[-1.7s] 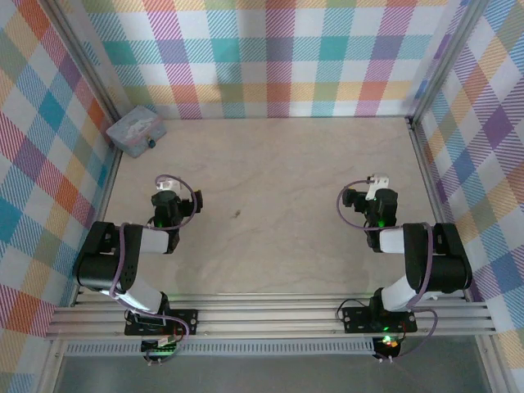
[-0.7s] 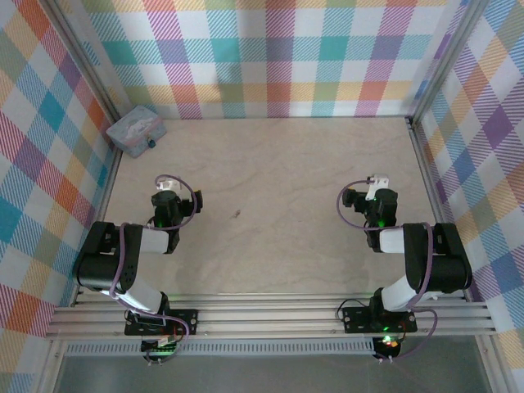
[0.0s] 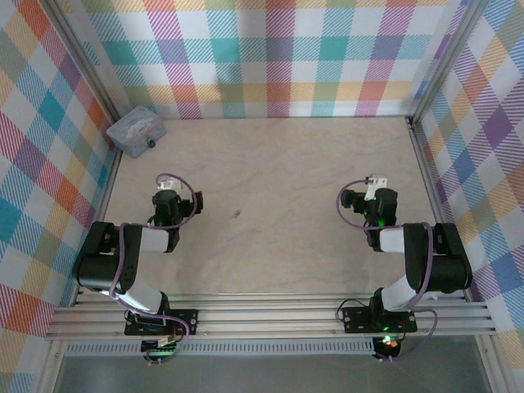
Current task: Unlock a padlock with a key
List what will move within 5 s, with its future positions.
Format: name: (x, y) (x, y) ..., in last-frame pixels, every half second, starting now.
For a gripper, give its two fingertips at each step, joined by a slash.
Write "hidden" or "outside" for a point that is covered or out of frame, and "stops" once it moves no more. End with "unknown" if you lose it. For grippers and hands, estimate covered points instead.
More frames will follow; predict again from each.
light blue tin box: (136, 131) (136, 131) (136, 131) (136, 131) (136, 131) (135, 131) (139, 131) (146, 135) (148, 138) (142, 132) (140, 130)
robot's left gripper: (165, 193)/(193, 192) (149, 160)/(178, 153) (131, 148)/(156, 136) (133, 133)/(151, 123) (127, 133)/(142, 123) (130, 141)/(143, 131) (137, 152)/(151, 143) (142, 157)/(157, 148) (137, 134)/(153, 123) (134, 136)/(148, 124) (136, 142)/(150, 130)
robot's right gripper: (353, 185)/(380, 187) (350, 167)/(377, 170) (329, 170)/(353, 174) (313, 170)/(335, 173) (313, 173)/(334, 176) (311, 176)/(333, 178) (312, 179)/(334, 182) (312, 179)/(333, 182) (312, 182)/(333, 184) (309, 188)/(330, 191) (304, 186)/(324, 188)

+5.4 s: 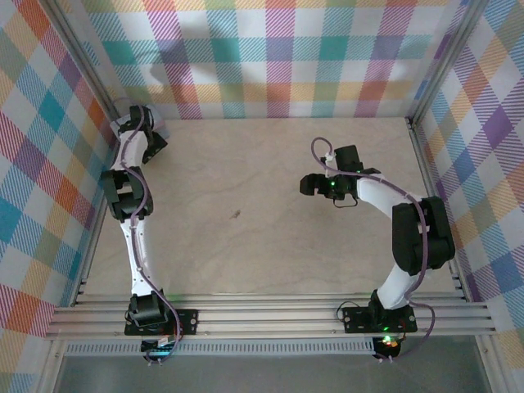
robot's left gripper: (148, 155)/(160, 146) (147, 150)/(161, 141) (136, 153)/(150, 144) (138, 150)/(150, 142) (143, 143)/(147, 140) (160, 153)/(160, 153) (179, 139)/(180, 138) (146, 136)/(153, 128) (128, 145)/(134, 135) (125, 154)/(130, 144) (119, 137)/(124, 125)
robot's right gripper: (304, 186)/(324, 188) (304, 181)/(325, 184) (302, 182)/(322, 185) (303, 181)/(324, 184) (307, 179)/(328, 183) (313, 183)/(335, 187) (312, 188)/(334, 191) (309, 184)/(331, 186) (307, 184)/(328, 187) (303, 186)/(324, 189) (298, 187)/(319, 189)

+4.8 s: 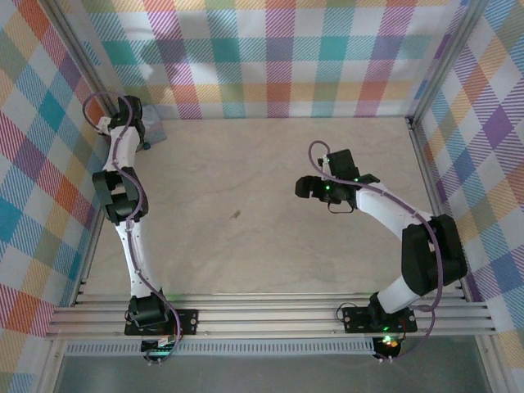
light blue tin box: (138, 129) (138, 129) (138, 129) (141, 129) (146, 132) (149, 134) (150, 135) (153, 141) (156, 160) (159, 171) (163, 175)
small blue padlock: (147, 146) (147, 146) (147, 146) (149, 146) hidden (161, 146) (162, 146) (165, 150) (172, 167) (176, 178) (179, 183)
robot's left gripper: (122, 146)/(127, 135) (123, 141)/(127, 130) (125, 145)/(130, 134) (130, 147)/(135, 135) (149, 152)/(156, 140) (134, 156)/(143, 141) (133, 152)/(142, 139) (138, 159)/(147, 147) (148, 175)/(159, 163) (153, 201)/(165, 189) (149, 200)/(158, 185)
robot's right gripper: (300, 186)/(321, 189) (298, 184)/(319, 187) (296, 186)/(317, 189) (295, 186)/(317, 189) (294, 185)/(315, 188) (293, 186)/(314, 189) (293, 187)/(314, 189) (294, 186)/(315, 189) (283, 177)/(305, 179) (259, 185)/(281, 183) (255, 188)/(277, 185)

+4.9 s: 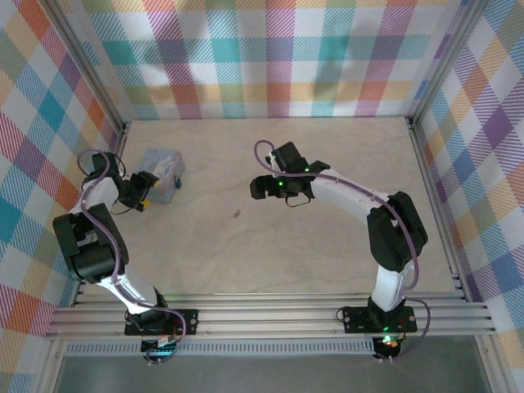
light blue tin box: (161, 175) (173, 171) (191, 167) (214, 164) (214, 163) (222, 167) (242, 177) (255, 184) (258, 185) (266, 180) (273, 173)
small blue padlock: (178, 183) (188, 181) (206, 177) (230, 172) (232, 170) (239, 175) (252, 192) (260, 203) (263, 204) (268, 199) (271, 192)
robot's left gripper: (148, 199)/(157, 184) (156, 190)/(159, 184) (175, 183)/(176, 182) (220, 189)/(221, 188) (217, 177)/(227, 173) (183, 135)/(194, 126) (218, 146)/(228, 140) (258, 154)/(271, 151) (212, 168)/(224, 161) (242, 185)/(251, 179) (245, 170)/(257, 165)
robot's right gripper: (255, 188)/(277, 185) (257, 189)/(280, 187) (263, 186)/(286, 184) (279, 177)/(302, 180) (276, 148)/(297, 152) (269, 164)/(290, 167) (280, 172)/(302, 175) (284, 178)/(306, 182) (277, 176)/(295, 180) (281, 176)/(295, 179) (284, 174)/(301, 180)

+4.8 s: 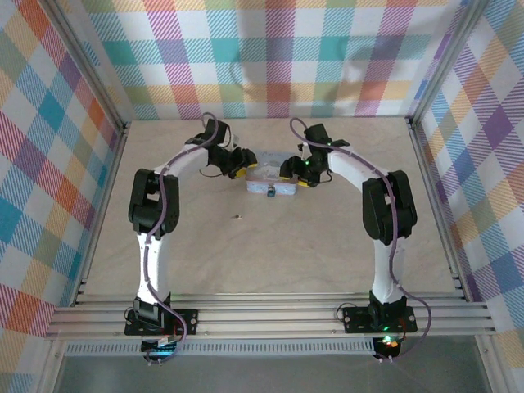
small metal key: (237, 217) (237, 217) (237, 217) (242, 213) (250, 206) (251, 207) hidden hidden hidden (263, 203) (267, 209)
robot's left gripper: (247, 171)/(257, 165) (222, 177)/(237, 173) (218, 226)/(228, 223) (229, 219)/(235, 214) (233, 220)/(240, 215) (232, 210)/(239, 206) (206, 221)/(213, 216) (202, 222)/(209, 218) (206, 218)/(213, 214) (220, 191)/(228, 189) (264, 200)/(269, 205)
robot's right gripper: (283, 174)/(299, 179) (290, 169)/(309, 174) (283, 206)/(302, 209) (273, 206)/(292, 207) (275, 209)/(294, 210) (272, 208)/(285, 208) (243, 201)/(256, 199) (250, 203)/(255, 201) (260, 212)/(260, 212) (263, 197)/(263, 197) (269, 202)/(270, 202)

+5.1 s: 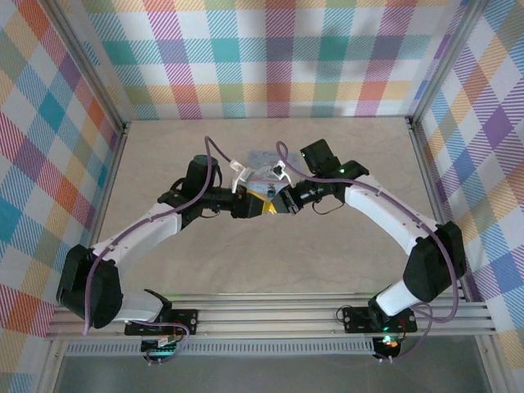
small metal key: (269, 210) (269, 211) (267, 207) (264, 203) (260, 198) (257, 193) (257, 193) (256, 194) hidden hidden hidden
robot's left gripper: (265, 200)/(269, 206) (269, 207)/(269, 207) (267, 205)/(267, 205) (262, 198)/(262, 198) (255, 191)/(255, 191) (251, 187)/(251, 187) (252, 187)/(252, 187) (239, 190)/(249, 195) (263, 193)/(272, 206) (281, 194)/(286, 208) (284, 200)/(284, 200)
robot's right gripper: (271, 204)/(271, 203) (272, 206)/(272, 206) (273, 205)/(277, 203) (282, 210)/(290, 206) (273, 192)/(278, 191) (261, 194)/(265, 194) (257, 190)/(258, 190) (265, 189)/(265, 189) (287, 201)/(288, 201) stops

